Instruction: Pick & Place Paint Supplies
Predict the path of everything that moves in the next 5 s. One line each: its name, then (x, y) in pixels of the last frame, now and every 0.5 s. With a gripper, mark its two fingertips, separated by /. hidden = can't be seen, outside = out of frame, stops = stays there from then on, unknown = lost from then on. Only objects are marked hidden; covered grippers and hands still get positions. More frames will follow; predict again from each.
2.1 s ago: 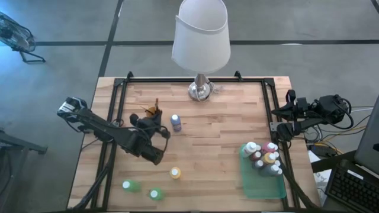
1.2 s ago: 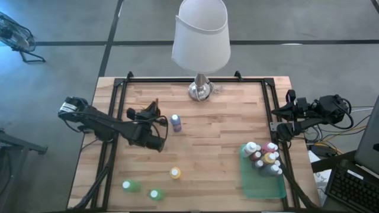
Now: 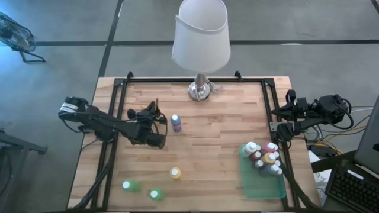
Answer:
robot's left gripper: (153, 102)/(154, 102) (154, 102)/(154, 102) (155, 103)/(156, 104) (154, 102)/(158, 103) (160, 98)/(163, 99) (176, 100)/(179, 103) (184, 107)/(188, 112) (187, 116)/(192, 123) (188, 130)/(193, 137) (183, 133)/(188, 139) (177, 131)/(184, 137)

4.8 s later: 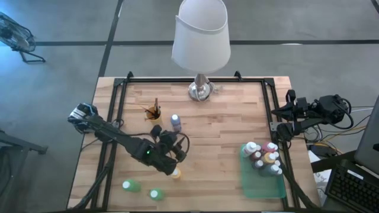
blue paint bottle: (176, 123) (176, 123) (176, 123) (176, 123) (176, 123) (176, 123) (177, 120) (178, 118) (179, 116) stops
robot's left gripper: (179, 131)/(185, 136) (173, 130)/(181, 137) (169, 133)/(177, 139) (171, 136)/(178, 142) (175, 137)/(182, 142) (175, 130)/(182, 134) (178, 129)/(185, 133) (177, 125)/(186, 129) (175, 120)/(185, 124) (174, 116)/(185, 120) (174, 113)/(184, 116)

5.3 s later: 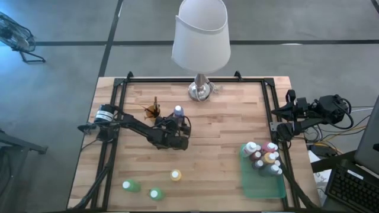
blue paint bottle: (179, 115) (186, 119) (196, 127) (200, 136) (200, 142) (200, 147) (201, 149) (204, 147) (206, 145) stops
robot's left gripper: (174, 112)/(184, 115) (180, 115)/(187, 118) (194, 123)/(199, 129) (199, 133)/(201, 140) (198, 137)/(200, 144) (200, 146)/(202, 153) (198, 145)/(200, 153) (201, 147)/(202, 155) (200, 140)/(201, 147) stops
robot's right gripper: (271, 113)/(270, 113) (271, 113)/(271, 113) (271, 113)/(271, 113) (271, 113)/(271, 113) (272, 109)/(272, 109) (260, 115)/(260, 114) (245, 124)/(245, 124) (235, 133)/(234, 127) (227, 141)/(226, 130) (218, 144)/(217, 132) (212, 147)/(211, 136)

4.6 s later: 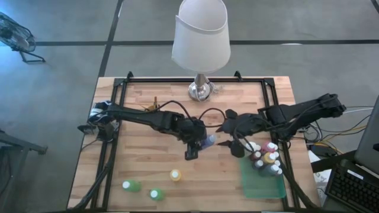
blue paint bottle: (205, 143) (205, 143) (205, 143) (205, 143) (205, 143) (212, 142) (220, 141) (228, 139) (236, 145) (245, 152) (253, 159)
robot's left gripper: (200, 140)/(201, 148) (200, 140)/(200, 148) (200, 140)/(200, 148) (200, 140)/(200, 148) (200, 140)/(200, 148) (200, 140)/(200, 148) (197, 131)/(198, 144) (198, 122)/(201, 136) (197, 123)/(200, 137) stops
robot's right gripper: (218, 144)/(216, 133) (211, 147)/(210, 137) (212, 144)/(211, 136) (211, 144)/(211, 137) (211, 142)/(210, 137) (211, 142)/(210, 137) (213, 142)/(212, 137) (230, 138)/(230, 134) (243, 148)/(243, 144) (253, 159)/(253, 154) (257, 155)/(257, 151)

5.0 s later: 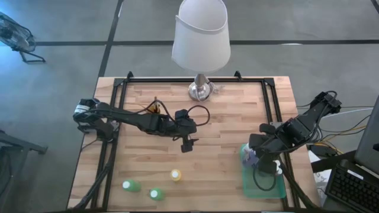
robot's left gripper: (196, 124)/(198, 138) (196, 124)/(199, 138) (196, 124)/(199, 138) (196, 124)/(199, 137) (197, 124)/(199, 137) (197, 124)/(199, 137) (197, 124)/(199, 137) (197, 124)/(199, 137) (198, 124)/(201, 137) (181, 131)/(186, 144) (169, 155)/(170, 171)
robot's right gripper: (257, 155)/(257, 151) (257, 155)/(258, 150) (255, 156)/(256, 151) (253, 157)/(254, 152) (252, 158)/(253, 152) (251, 159)/(252, 150) (252, 159)/(252, 149) (246, 151)/(245, 143) (243, 143)/(243, 139) (243, 142)/(243, 139) (241, 139)/(241, 134)

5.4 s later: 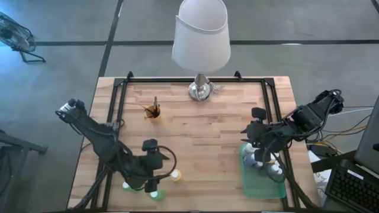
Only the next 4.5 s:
robot's left gripper: (169, 159)/(170, 174) (159, 153)/(162, 167) (141, 153)/(147, 164) (115, 171)/(124, 180) (117, 176)/(125, 184) (121, 181)/(131, 189) (123, 180)/(133, 188) (122, 181)/(132, 188) (124, 182)/(129, 186) (124, 182)/(129, 186)

